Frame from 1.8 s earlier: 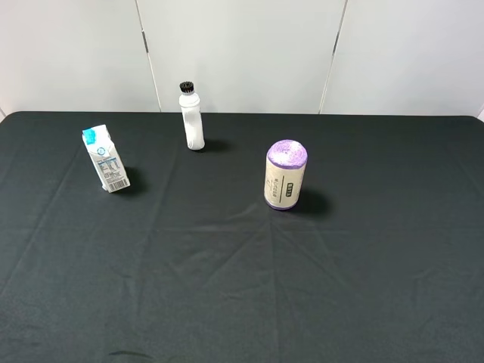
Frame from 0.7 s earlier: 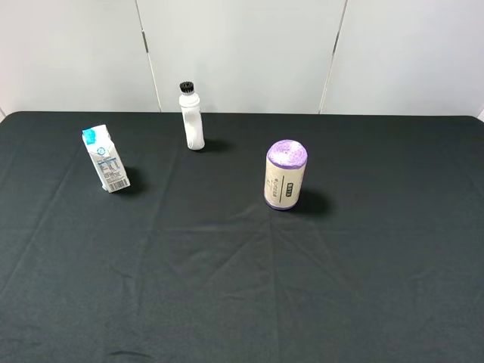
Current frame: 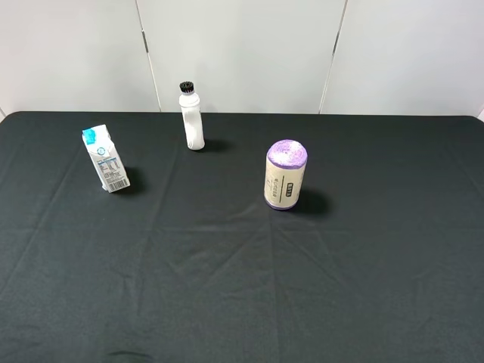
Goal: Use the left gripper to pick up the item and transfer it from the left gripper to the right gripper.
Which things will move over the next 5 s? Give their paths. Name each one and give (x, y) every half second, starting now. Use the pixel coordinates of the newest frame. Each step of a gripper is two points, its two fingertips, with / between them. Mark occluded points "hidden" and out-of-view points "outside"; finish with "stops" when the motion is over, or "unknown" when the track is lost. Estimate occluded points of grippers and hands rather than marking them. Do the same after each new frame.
white and blue milk carton: (106, 158) (106, 158) (106, 158) (106, 158) (106, 158) (106, 158) (106, 158) (108, 158) (110, 157) (102, 154) (79, 131)
left gripper: outside outside outside (45, 150)/(111, 132) (62, 152)/(124, 133) (80, 158)/(136, 139) (82, 166)/(136, 147) (94, 163)/(123, 153) (97, 163)/(120, 154) (89, 159)/(114, 150) (62, 134)/(93, 127)

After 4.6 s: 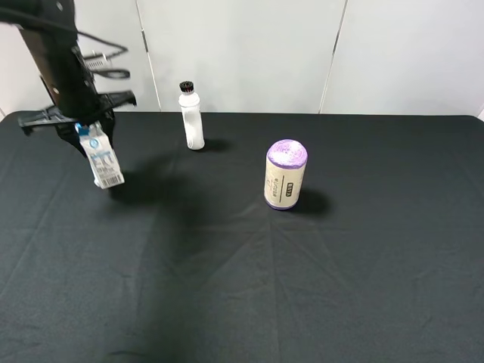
white and blue milk carton: (100, 153) (74, 126) (64, 119) (111, 130) (159, 142) (199, 149) (208, 135) (215, 125) (217, 119) (219, 111) (223, 99)
left gripper: (88, 158)/(112, 149) (56, 128)/(88, 121) (44, 117)/(80, 115) (94, 128)/(123, 125) (144, 138)/(167, 135) (186, 144)/(203, 141) (196, 132)/(213, 127) (202, 123)/(219, 117) (205, 118)/(221, 112) (208, 112)/(223, 104) (212, 101)/(228, 91)
right gripper: outside outside outside outside outside outside outside outside outside (300, 153)/(347, 80) (250, 149)/(298, 77)

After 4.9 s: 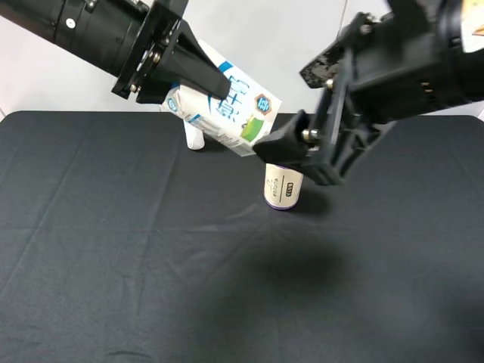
left gripper: (212, 102)/(227, 92) (214, 99)/(230, 88) (215, 96)/(233, 83) (215, 97)/(235, 85) (210, 97)/(241, 75) (205, 98)/(251, 60) (182, 86)/(232, 32) (136, 66)/(176, 6) outside outside outside
right gripper: (255, 149)/(302, 78) (234, 148)/(285, 74) (214, 148)/(268, 70) (209, 139)/(252, 77) (211, 139)/(250, 80) (212, 141)/(251, 81) (210, 141)/(250, 80) stops

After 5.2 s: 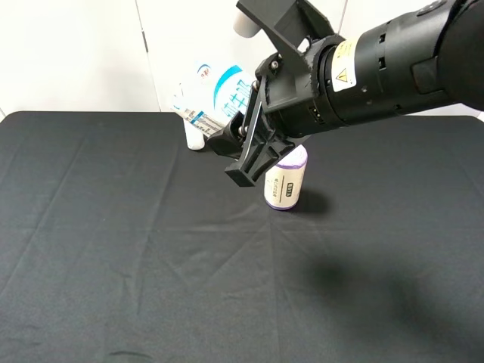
white and blue milk carton: (225, 101) (225, 101) (226, 106) (267, 161) (320, 168) (374, 173) (378, 188) (369, 198) (361, 213) stops
right gripper: (207, 143)/(249, 82) (207, 143)/(249, 83) (209, 148)/(251, 88) (252, 192)/(294, 143) (302, 195)/(346, 160) (353, 197)/(399, 175) (358, 209)/(402, 192) (351, 218)/(393, 202) (341, 222)/(396, 203) (340, 220)/(402, 201) (358, 201)/(419, 188)

